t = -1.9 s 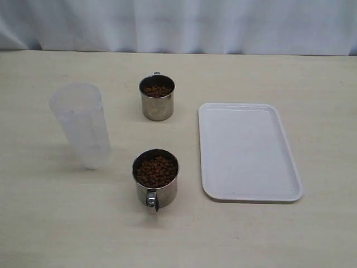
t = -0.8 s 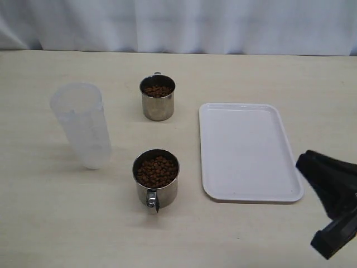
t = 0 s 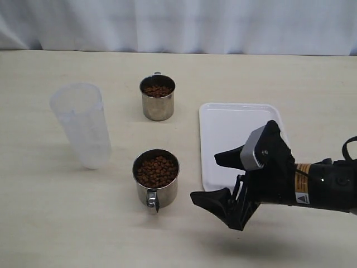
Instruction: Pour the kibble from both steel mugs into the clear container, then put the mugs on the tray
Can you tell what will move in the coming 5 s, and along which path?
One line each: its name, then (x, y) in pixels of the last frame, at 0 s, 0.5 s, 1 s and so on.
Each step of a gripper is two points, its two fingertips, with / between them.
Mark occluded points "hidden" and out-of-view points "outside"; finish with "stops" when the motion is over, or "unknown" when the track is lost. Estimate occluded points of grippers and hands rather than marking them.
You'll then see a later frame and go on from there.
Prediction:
steel mug with handle: (156, 179) (156, 179) (156, 179) (155, 179) (155, 178) (154, 176) (148, 170) (144, 165) (140, 159) (139, 156) (138, 154)
robot's right gripper: (194, 192)/(211, 163) (193, 198)/(206, 165) (180, 187)/(188, 154) (171, 182)/(177, 148) (167, 179)/(172, 147) (166, 178)/(169, 144) (158, 181)/(159, 151) (152, 171)/(154, 141) (139, 170)/(143, 139) (135, 167)/(137, 138) (123, 164)/(125, 134)

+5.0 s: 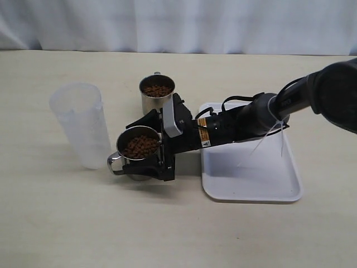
steel mug with handle: (138, 154) (137, 150) (137, 148) (135, 151) (143, 157) (146, 139) (147, 128) (153, 97) (157, 68) (143, 47) (103, 37)
robot's right gripper: (123, 164)/(125, 134) (121, 160)/(124, 132) (121, 160)/(124, 133) (118, 154)/(122, 133) (133, 172)/(129, 147) (132, 152)/(134, 128) (134, 147)/(139, 121) (139, 102)/(151, 76) (145, 83)/(161, 58) (119, 53)/(136, 21) (91, 53)/(103, 19)

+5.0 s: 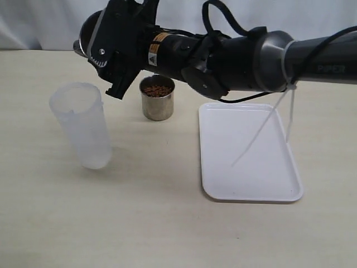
steel mug with handle: (103, 37) (94, 46) (84, 43) (80, 45) (79, 44) (79, 44) (77, 45) (74, 51) stops
robot's right gripper: (91, 53)/(103, 19) (88, 65)/(92, 28) (76, 61)/(74, 23) (76, 60)/(69, 23) (77, 59)/(67, 22) (78, 58)/(65, 22) (76, 57)/(62, 21) (71, 64)/(55, 32) (71, 63)/(53, 31) (68, 62)/(48, 30) (70, 64)/(49, 34)

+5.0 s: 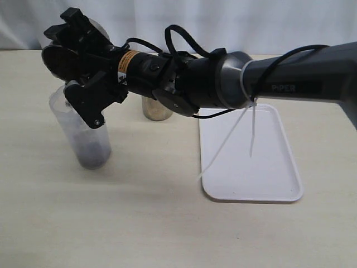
steel mug with handle: (74, 50) (75, 50) (73, 51) (70, 52) (70, 52) (67, 48) (69, 49) (67, 52) (61, 48) (60, 55) (58, 54)
robot's right gripper: (70, 64)/(49, 34) (71, 64)/(49, 35) (67, 67)/(43, 40) (70, 67)/(43, 42) (72, 67)/(43, 45) (66, 61)/(36, 37) (70, 61)/(37, 43) (71, 62)/(37, 49) (62, 59)/(25, 47) (64, 66)/(28, 56) (65, 69)/(27, 61)

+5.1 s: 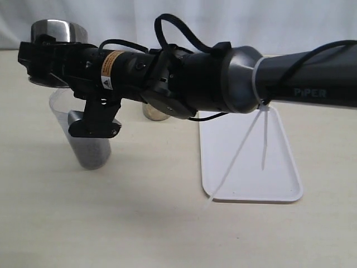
steel mug with handle: (57, 54) (61, 54) (65, 55) (68, 53) (65, 39) (61, 41) (61, 47) (66, 46) (110, 51) (208, 51) (285, 73)
robot's right gripper: (61, 64)/(23, 54) (66, 63)/(28, 53) (69, 67)/(31, 58) (72, 59)/(34, 48) (70, 49)/(34, 35) (68, 56)/(33, 43) (62, 45)/(26, 38) (62, 53)/(28, 47) (88, 19)/outside (173, 41)/(195, 11) (272, 73)/(298, 57)

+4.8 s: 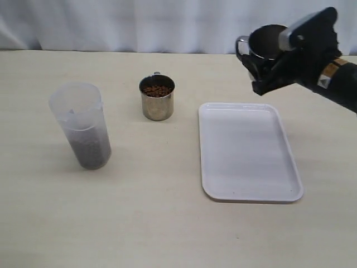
steel mug with handle: (267, 52) (313, 105) (299, 118) (293, 125) (297, 126) stops
white plastic tray: (248, 151) (248, 151) (240, 151) (236, 151) stops
robot's right gripper: (244, 54)/(269, 36) (295, 101)/(320, 90) (286, 121)/(308, 112) (273, 125)/(291, 111) (295, 110)/(324, 96) outside outside outside outside outside outside

